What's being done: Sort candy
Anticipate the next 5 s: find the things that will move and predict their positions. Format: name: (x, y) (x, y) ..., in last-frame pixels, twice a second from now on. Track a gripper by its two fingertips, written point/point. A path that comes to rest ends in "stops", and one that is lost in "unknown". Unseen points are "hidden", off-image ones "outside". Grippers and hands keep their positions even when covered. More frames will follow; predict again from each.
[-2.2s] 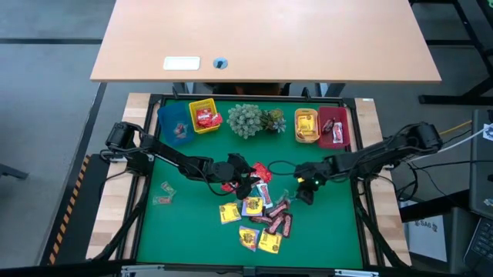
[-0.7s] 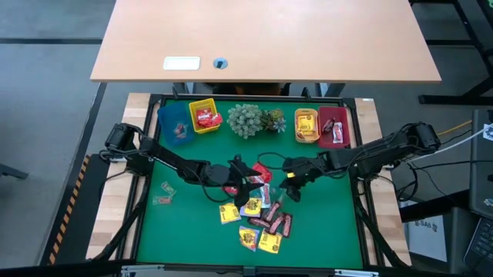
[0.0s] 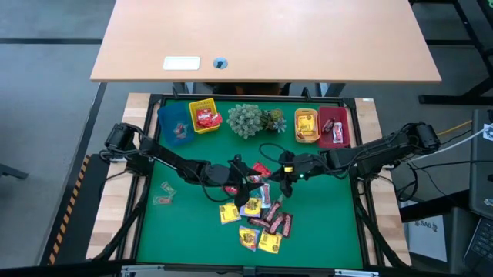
clear-wrapped red candy: (260, 178) (260, 178) (261, 177) (262, 177) (262, 177) (263, 177) (264, 177) (258, 154) (196, 117) hidden hidden
robot's left gripper: (262, 175)/(264, 184) (262, 174)/(264, 183) (262, 174)/(263, 179) (263, 175)/(263, 178) (263, 175)/(263, 177) (263, 175)/(263, 177) (263, 175)/(263, 177) (257, 154)/(258, 157) (203, 124)/(204, 126) (176, 120)/(179, 123) (179, 123)/(185, 127)
robot's right gripper: (268, 178)/(268, 178) (266, 177)/(266, 177) (266, 177)/(266, 177) (266, 177)/(266, 177) (266, 178)/(266, 177) (263, 180)/(265, 173) (270, 178)/(273, 171) (283, 173)/(285, 165) (286, 174)/(289, 167) (286, 175)/(289, 168) (289, 188)/(291, 181)

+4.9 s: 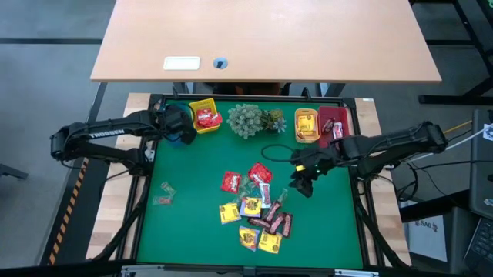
clear-wrapped green candy: (282, 197) (282, 197) (282, 197) (282, 199) (283, 202) (284, 202) (277, 195) (264, 182) (257, 174) (252, 171) (249, 169)
robot's left gripper: (176, 121)/(183, 124) (186, 124)/(192, 127) (191, 125)/(197, 129) (193, 125)/(199, 129) (193, 125)/(199, 129) (195, 126)/(201, 129) (221, 132)/(225, 137) (230, 155)/(232, 161) (233, 164)/(234, 171) (248, 168)/(249, 175) (248, 167)/(250, 173)
robot's right gripper: (289, 186)/(291, 179) (287, 193)/(288, 186) (286, 191)/(287, 184) (283, 196)/(284, 189) (285, 198)/(285, 196) (283, 197)/(283, 197) (278, 188)/(278, 188) (267, 174)/(267, 174) (260, 168)/(260, 168) (255, 167)/(255, 167) (252, 167)/(252, 166)

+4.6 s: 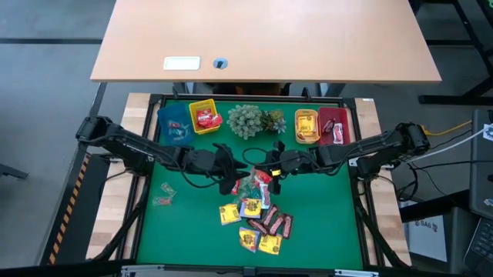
clear-wrapped green candy: (252, 171) (248, 169) (245, 167) (245, 167) (236, 155) (224, 141) (215, 129) hidden hidden hidden hidden
robot's left gripper: (248, 167)/(249, 174) (248, 167)/(250, 173) (248, 167)/(249, 173) (248, 170)/(249, 170) (248, 170)/(249, 170) (247, 163)/(248, 164) (201, 128)/(202, 128) (181, 121)/(182, 122) (175, 117)/(181, 120) (178, 118)/(185, 122) (178, 118)/(185, 122)
robot's right gripper: (255, 167)/(255, 167) (251, 166)/(251, 166) (249, 163)/(249, 163) (249, 163)/(249, 163) (248, 168)/(248, 166) (252, 162)/(255, 151) (267, 172)/(271, 162) (267, 178)/(271, 168) (263, 167)/(267, 158) (261, 167)/(266, 161) (259, 176)/(263, 170)

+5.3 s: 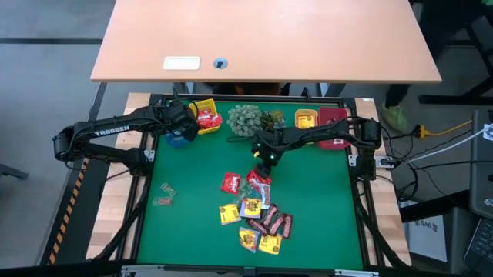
red Skittles packet: (259, 178) (257, 183) (257, 186) (257, 189) (258, 192) (258, 192) (258, 191) hidden hidden hidden hidden
red Skittles packet: (258, 177) (257, 181) (257, 183) (258, 186) (258, 188) (258, 189) (259, 189) hidden hidden hidden hidden
robot's left gripper: (179, 118)/(185, 122) (179, 118)/(185, 122) (179, 118)/(186, 121) (181, 119)/(188, 123) (188, 121)/(195, 125) stops
robot's right gripper: (257, 175)/(261, 169) (255, 179)/(259, 173) (256, 178)/(256, 178) (257, 181)/(257, 181) (259, 184)/(259, 184) (258, 185)/(260, 182) (251, 181)/(255, 175) (258, 196)/(257, 186) (259, 197)/(256, 187) (259, 194)/(256, 184) (259, 191)/(257, 183)

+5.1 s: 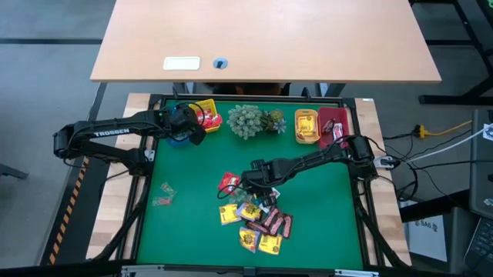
red Skittles packet: hidden hidden (240, 172) (215, 133) (210, 110) (204, 105) (205, 111) (205, 116) stops
robot's left gripper: (190, 121)/(196, 125) (190, 121)/(196, 125) (191, 121)/(197, 125) (193, 120)/(199, 124) (194, 119)/(200, 124) (194, 119)/(200, 124) (194, 119)/(200, 124) (194, 119)/(200, 124) (208, 139)/(212, 144) (221, 168)/(223, 175) (224, 186)/(223, 193)
robot's right gripper: (259, 190)/(257, 184) (258, 188)/(257, 184) (240, 176)/(239, 171) (215, 138)/(215, 134) (212, 113)/(213, 109) (202, 106)/(204, 103) (204, 106)/(206, 102) (206, 104)/(212, 96) (237, 101)/(244, 91) (267, 125)/(271, 117) (273, 135)/(277, 127)

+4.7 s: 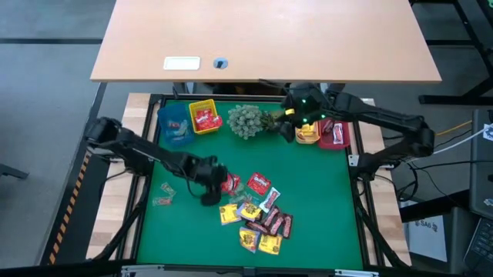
red Skittles packet: (229, 183) (230, 181) (231, 180) (232, 180) (233, 179) (234, 179) (234, 178) (236, 175) (239, 171) (241, 167) (232, 156)
robot's left gripper: (222, 181)/(222, 188) (226, 182)/(224, 189) (226, 183)/(224, 190) (227, 182)/(225, 189) (228, 182)/(224, 189) (228, 181)/(225, 187) (227, 185)/(227, 186) (232, 184)/(232, 184) (239, 177)/(239, 177) (242, 171)/(242, 171) (235, 155)/(235, 155)
robot's right gripper: (272, 130)/(276, 122) (272, 135)/(277, 127) (272, 135)/(276, 127) (267, 148)/(269, 142) (263, 165)/(266, 159) (263, 172)/(265, 165) (263, 171)/(265, 165) (263, 171)/(265, 165) (263, 172)/(265, 165) (262, 171)/(265, 164) (263, 163)/(264, 155)

